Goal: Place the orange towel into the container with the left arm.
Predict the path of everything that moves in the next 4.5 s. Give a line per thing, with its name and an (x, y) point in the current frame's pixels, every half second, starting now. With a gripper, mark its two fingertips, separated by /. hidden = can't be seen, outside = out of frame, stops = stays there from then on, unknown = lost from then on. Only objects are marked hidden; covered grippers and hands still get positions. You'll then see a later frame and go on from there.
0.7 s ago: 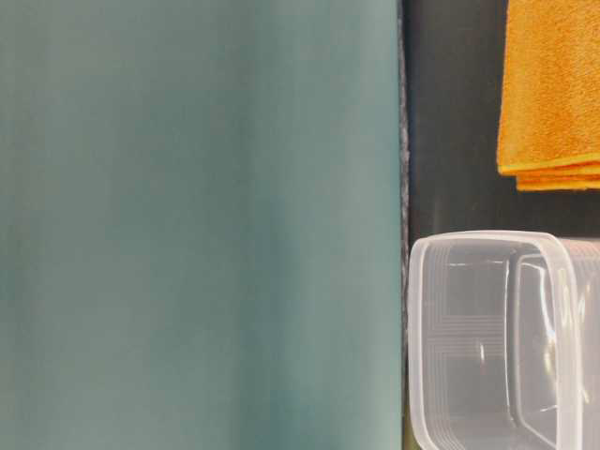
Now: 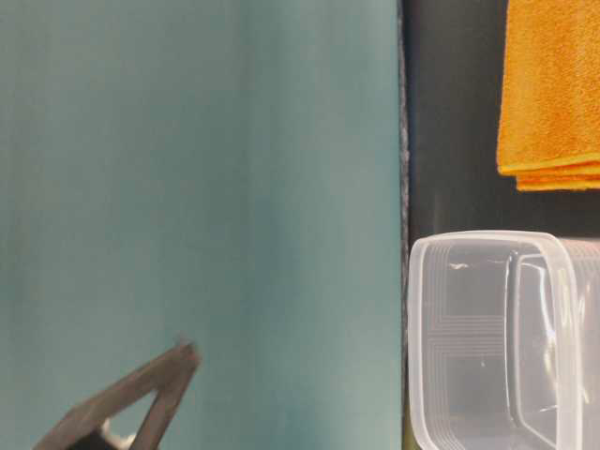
orange folded towel: (555, 90) (555, 90) (555, 90) (555, 90) (561, 89) (537, 80) (399, 139) (321, 305) (353, 357) (424, 358)
black robot gripper: (197, 354)/(189, 345) (300, 208)/(294, 196) (433, 92)/(428, 79) (563, 58)/(560, 46) (598, 66)/(598, 56) (549, 55)/(547, 47) (366, 124)/(359, 116) (292, 331)/(285, 323) (319, 395)/(311, 381) (350, 407)/(329, 381)

